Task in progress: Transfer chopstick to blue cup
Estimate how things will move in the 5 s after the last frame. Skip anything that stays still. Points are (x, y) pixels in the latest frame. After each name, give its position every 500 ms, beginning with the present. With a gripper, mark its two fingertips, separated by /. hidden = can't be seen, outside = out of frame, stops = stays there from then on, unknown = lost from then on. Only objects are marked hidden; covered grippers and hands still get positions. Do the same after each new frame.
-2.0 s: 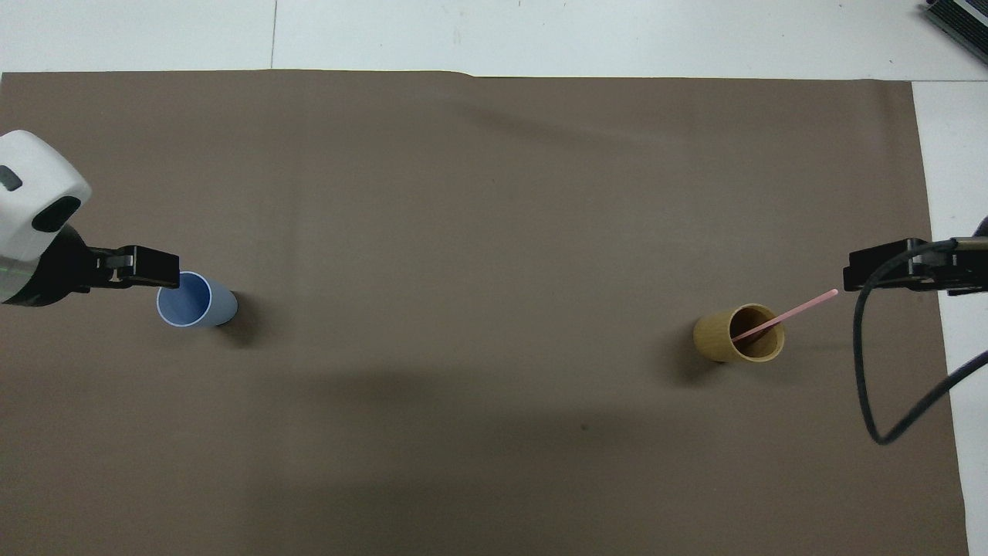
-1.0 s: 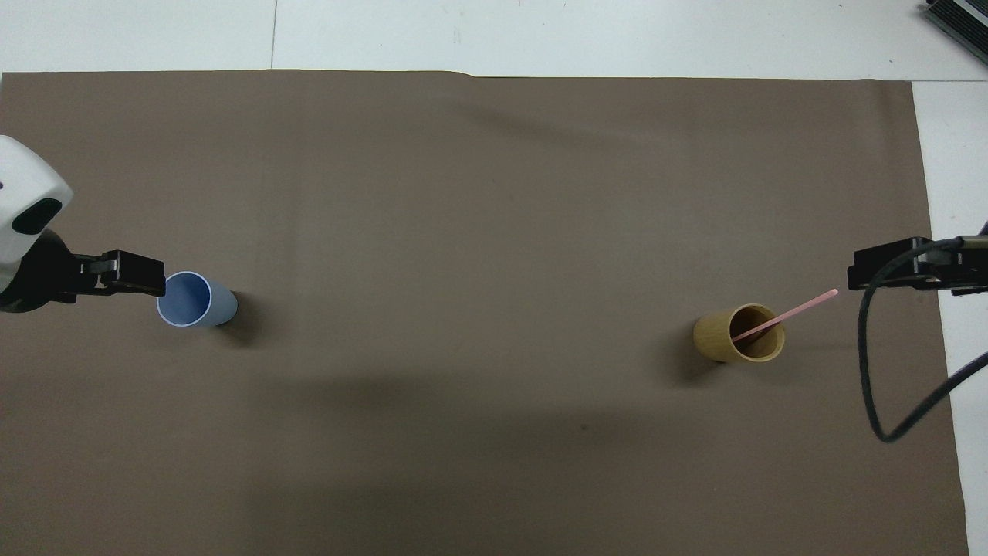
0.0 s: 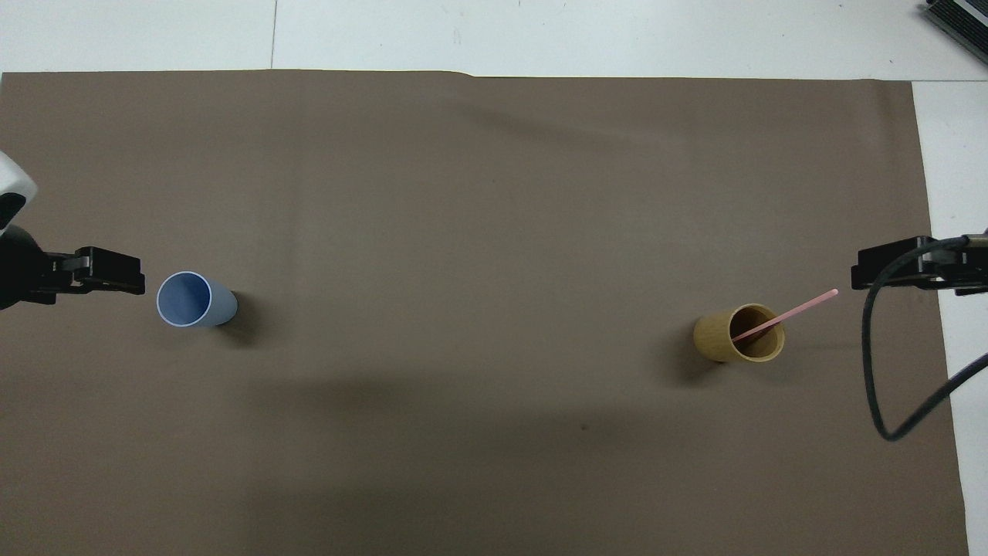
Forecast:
robot's left gripper: (135, 283)/(50, 293) (121, 279)/(35, 291) (116, 277)/(29, 289) (116, 277)/(29, 289) (116, 277)/(29, 289) (116, 277)/(29, 289) (116, 277)/(29, 289) (116, 277)/(29, 289) (135, 293)/(54, 302) (169, 313)/(106, 318) (174, 314)/(138, 316)

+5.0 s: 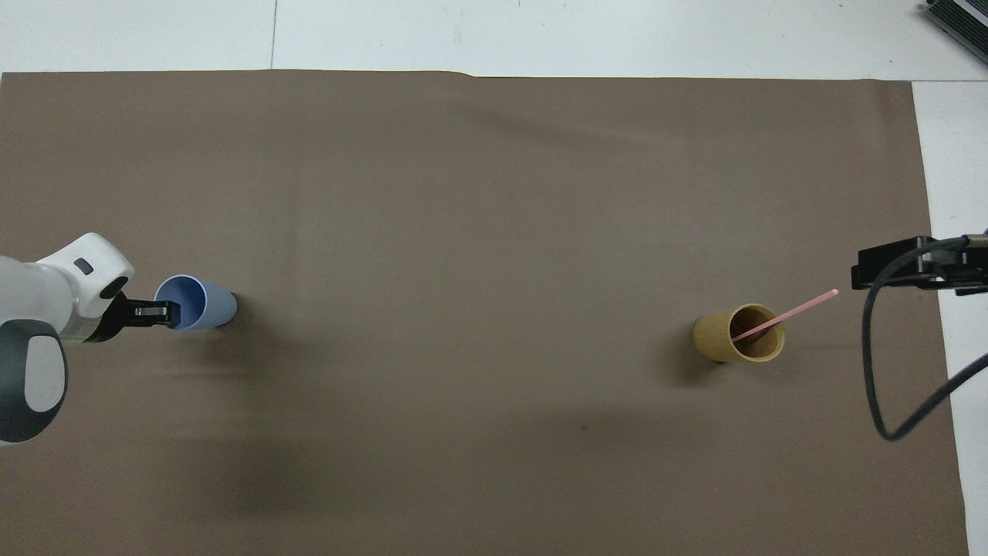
blue cup: (195, 303) (205, 294) (275, 278) (379, 279) (413, 295) (457, 317) (453, 317) stops
robot's left gripper: (174, 314)/(138, 316) (157, 308)/(153, 308) (242, 271)/(238, 272) (351, 280)/(348, 281) (386, 294)/(383, 295) (431, 316)/(428, 317) (427, 317)/(424, 317) (424, 316)/(421, 317) (440, 312)/(404, 318) (445, 296)/(384, 308) (338, 261)/(259, 273)
robot's right gripper: (957, 283)/(859, 277) (957, 283)/(859, 277) (957, 283)/(859, 277) (957, 283)/(859, 277) (959, 285)/(861, 279) (968, 285)/(870, 278) (960, 268)/(868, 261) (949, 252)/(869, 246) (921, 249)/(852, 243) (876, 267)/(821, 259) (853, 280)/(808, 285)

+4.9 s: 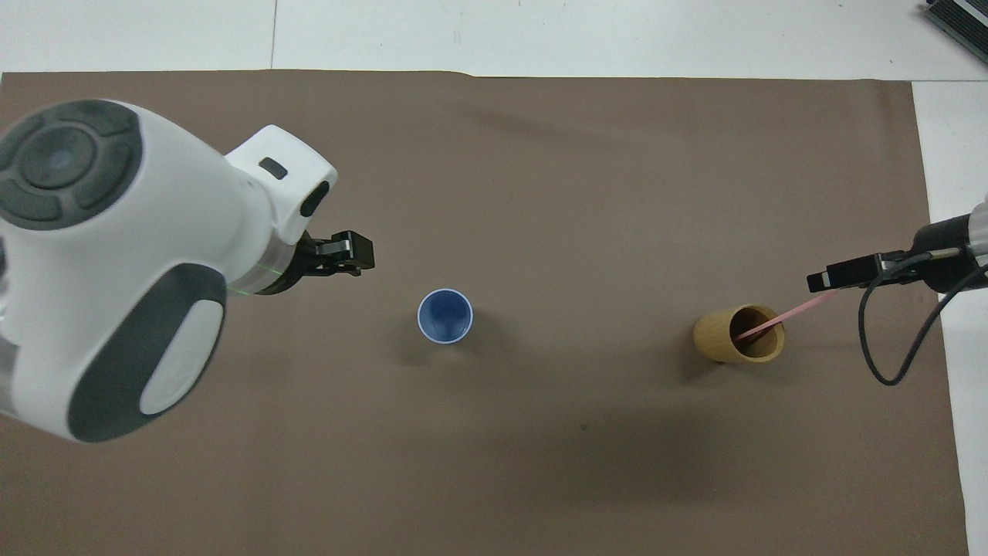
pink chopstick: (780, 318) (780, 318) (775, 318) (780, 315) (782, 310) (778, 318) (734, 335) (607, 358) (513, 359) (471, 333) (457, 321)
robot's left gripper: (353, 264)/(275, 276) (248, 246)/(165, 256) (192, 250)/(105, 263) (157, 254)/(68, 272) (150, 255)/(60, 273) (135, 253)/(45, 274) (125, 256)/(35, 278) (126, 261)/(37, 284) (130, 273)/(40, 282) (132, 280)/(44, 282) (135, 280)/(47, 281)
robot's right gripper: (857, 279)/(810, 283) (840, 283)/(803, 290) (819, 289)/(811, 291) (821, 289)/(817, 290) (829, 281)/(824, 282) (838, 292)/(832, 293) (786, 307)/(779, 308) (650, 336)/(642, 335) (540, 352)/(532, 350) (489, 318)/(481, 317) (479, 311)/(472, 310)

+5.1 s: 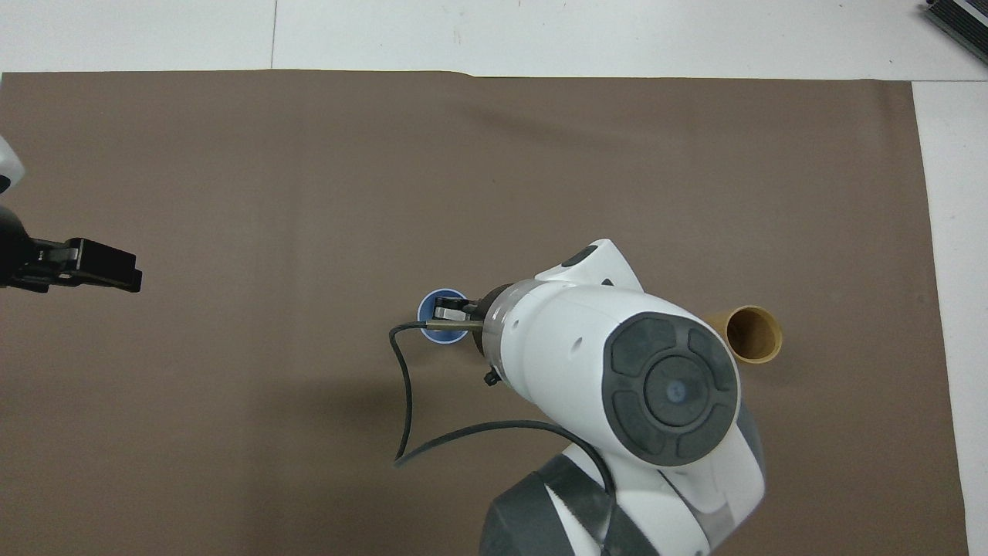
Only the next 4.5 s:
robot's right gripper: (479, 310)/(473, 309) (483, 306)/(476, 305) (481, 314)/(475, 313) (488, 312)/(464, 310) (515, 302)/(444, 296) (588, 287)/(515, 275) (762, 266)/(681, 261) (893, 266)/(798, 267) (927, 265)/(827, 265) (928, 263)/(829, 263)

